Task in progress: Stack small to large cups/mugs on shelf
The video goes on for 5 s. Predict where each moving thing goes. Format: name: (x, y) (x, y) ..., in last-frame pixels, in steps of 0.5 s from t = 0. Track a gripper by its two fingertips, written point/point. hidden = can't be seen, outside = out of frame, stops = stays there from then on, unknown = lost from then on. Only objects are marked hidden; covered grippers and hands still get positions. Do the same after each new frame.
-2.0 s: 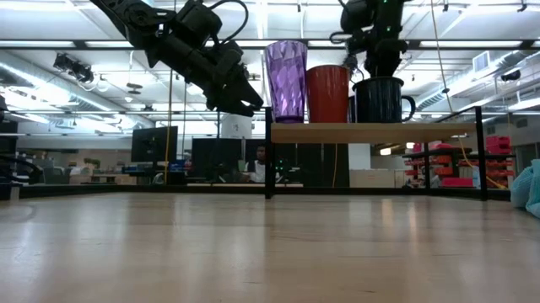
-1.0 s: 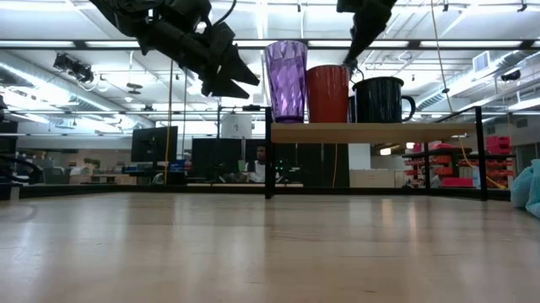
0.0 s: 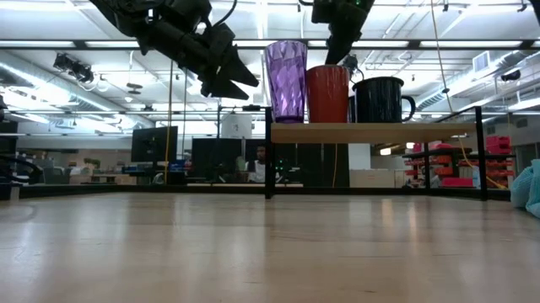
robot's left gripper: (248, 97)/(257, 84) (248, 97)/(257, 84) (248, 97)/(257, 84) (248, 97)/(257, 84) (248, 97)/(258, 84) (248, 97)/(258, 84) (229, 86)/(235, 72) (173, 91)/(171, 70) (118, 82)/(105, 44) (106, 81)/(89, 47) (112, 83)/(97, 54)
robot's right gripper: (328, 64)/(326, 71) (329, 65)/(327, 73) (330, 70)/(328, 78) (329, 74)/(327, 81) (331, 78)/(329, 85) (330, 68)/(329, 74) (337, 39)/(334, 48) (334, 8)/(327, 23) (364, 17)/(354, 34) (304, 86)/(304, 87) (284, 114)/(288, 105)

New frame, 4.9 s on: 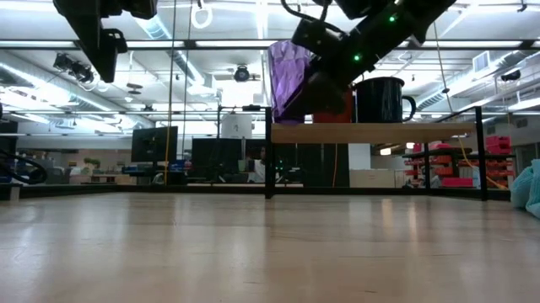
robot's left gripper: (110, 82)/(95, 52) (115, 83)/(101, 56) (117, 83)/(103, 55) (117, 83)/(104, 55) (118, 82)/(105, 55) (117, 83)/(105, 55) (117, 83)/(105, 55) (97, 81)/(85, 43) (17, 81)/outside outside outside
robot's right gripper: (284, 116)/(287, 108) (288, 115)/(293, 105) (287, 114)/(292, 104) (288, 115)/(293, 105) (287, 116)/(292, 106) (287, 116)/(293, 107) (285, 113)/(291, 103) (342, 59)/(335, 67) (363, 51)/(356, 59) (360, 47)/(353, 55) (357, 43)/(351, 52)

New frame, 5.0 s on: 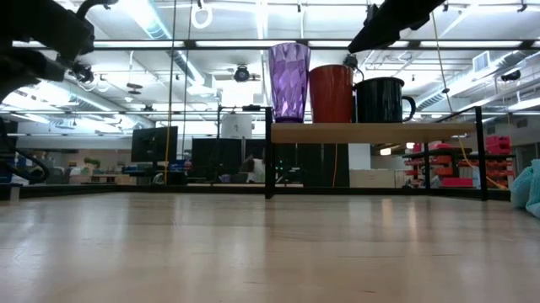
clear footed mug: hidden (3, 155) (157, 144) (215, 144) (273, 143) (274, 151) (257, 167) stops
robot's left gripper: outside outside (171, 150)/(171, 150) (272, 145)/(272, 145) (288, 152)/(288, 152) (288, 154)/(288, 154) (282, 159)/(277, 158) (287, 157)/(281, 157) (307, 115)/(281, 117) (241, 139)/(233, 139) (247, 155)/(244, 155)
robot's right gripper: (357, 43)/(351, 52) (361, 39)/(353, 48) (389, 57)/(380, 64) (414, 38)/(407, 46) (415, 41)/(408, 49) (418, 48)/(411, 56) (419, 45)/(412, 54) (419, 45)/(412, 54) (418, 45)/(412, 54) (419, 47)/(412, 56) (420, 61)/(413, 69)

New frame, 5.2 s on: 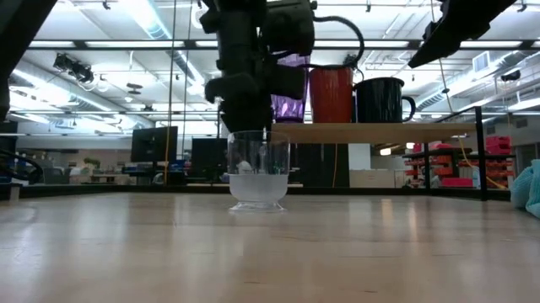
clear footed mug: (259, 171) (274, 171) (278, 170) (278, 170) (278, 170) (278, 170) (278, 170) (278, 170) (273, 170) stops
robot's left gripper: (256, 165)/(254, 165) (295, 157)/(294, 157) (317, 129)/(316, 128) (294, 134)/(294, 134) (267, 91)/(267, 90) (258, 78)/(257, 77) (247, 58)/(247, 57) (241, 68)/(241, 67) (239, 71)/(239, 70) stops
robot's right gripper: (418, 58)/(411, 66) (417, 56)/(410, 65) (416, 55)/(409, 64) (402, 73)/(393, 82) (367, 79)/(359, 89) (332, 79)/(326, 89) (317, 88)/(311, 97) (308, 117)/(301, 123) (319, 142)/(311, 146) (313, 146)/(306, 150) (310, 150)/(303, 154)

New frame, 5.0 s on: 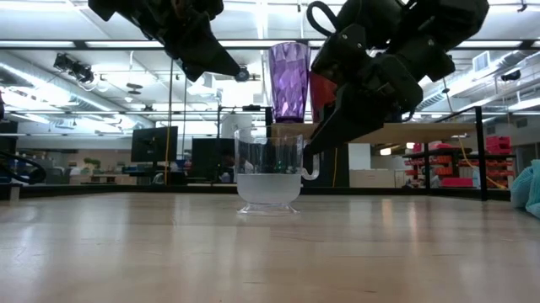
clear footed mug: (273, 170) (282, 156) (291, 142) (306, 120) (344, 61) (365, 49) (382, 48) (396, 57) (408, 73) (414, 91) (414, 98)
robot's right gripper: (310, 150)/(303, 154) (310, 152)/(305, 155) (308, 152)/(307, 153) (343, 105)/(343, 106) (377, 46)/(377, 47) (389, 22)/(388, 23) (403, 31)/(403, 31) (416, 48)/(417, 48) (429, 66)/(430, 66) (431, 89)/(432, 89) (428, 88)/(429, 88)

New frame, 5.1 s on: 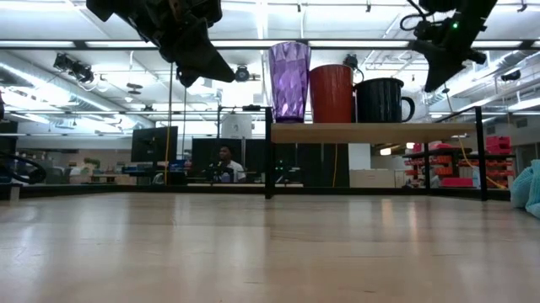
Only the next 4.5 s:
clear footed mug: (413, 99) (414, 103) (417, 95) (414, 67) (406, 37) (397, 39) (408, 108) (416, 160) (417, 171) (417, 172)
robot's left gripper: (233, 79)/(233, 77) (232, 76)/(232, 75) (232, 76)/(232, 75) (236, 70)/(236, 69) (244, 53)/(243, 52) (238, 31)/(233, 23) (233, 36)/(229, 30) (233, 36)/(229, 31) (232, 38)/(228, 33) (231, 40)/(227, 35)
robot's right gripper: (428, 91)/(429, 91) (429, 99)/(430, 99) (432, 90)/(433, 90) (436, 59)/(437, 60) (434, 21)/(433, 22) (421, 19)/(419, 21) (441, 105)/(438, 106) (444, 146)/(436, 146) (447, 117)/(419, 122) (468, 73)/(428, 89)

